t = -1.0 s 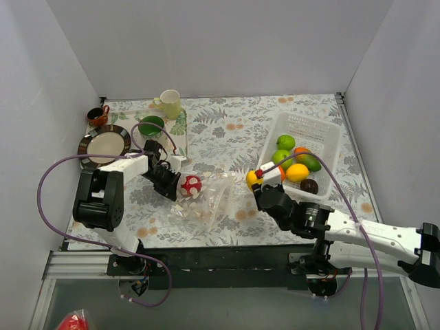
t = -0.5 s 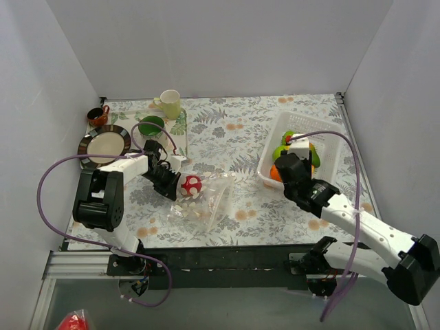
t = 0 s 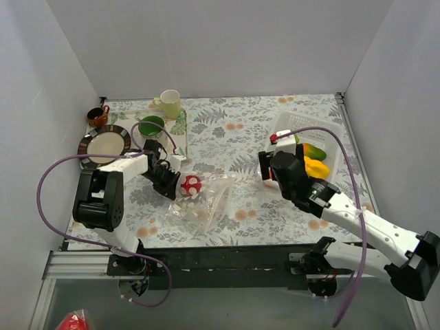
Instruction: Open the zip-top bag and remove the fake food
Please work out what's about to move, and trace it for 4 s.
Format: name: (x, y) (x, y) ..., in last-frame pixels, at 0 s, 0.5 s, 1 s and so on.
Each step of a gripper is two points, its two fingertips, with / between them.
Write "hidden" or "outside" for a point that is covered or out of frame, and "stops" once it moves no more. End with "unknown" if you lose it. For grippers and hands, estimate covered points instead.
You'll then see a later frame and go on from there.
clear polka-dot zip-top bag: (202, 200) (208, 195) (205, 203) (199, 205) (192, 206) (183, 209) (182, 210) (196, 209) (206, 204)
red fake fruit: (191, 185) (212, 190) (216, 216) (204, 212) (201, 211) (195, 208) (197, 213) (225, 192) (271, 180)
robot's left gripper: (174, 198)/(175, 199) (180, 177)/(180, 177) (175, 192)/(176, 192) (173, 196)/(174, 196) (176, 196)/(177, 197) (180, 202)/(180, 203) (182, 205)/(182, 205) (182, 204)/(183, 204) (187, 183)/(190, 184)
robot's right gripper: (268, 162)/(290, 157) (250, 203)/(255, 200) (238, 214)/(244, 208) (222, 226)/(234, 210) (206, 220)/(218, 204) (190, 218)/(202, 201) (187, 218)/(197, 203) (217, 199)/(232, 184) (284, 156)/(310, 154)

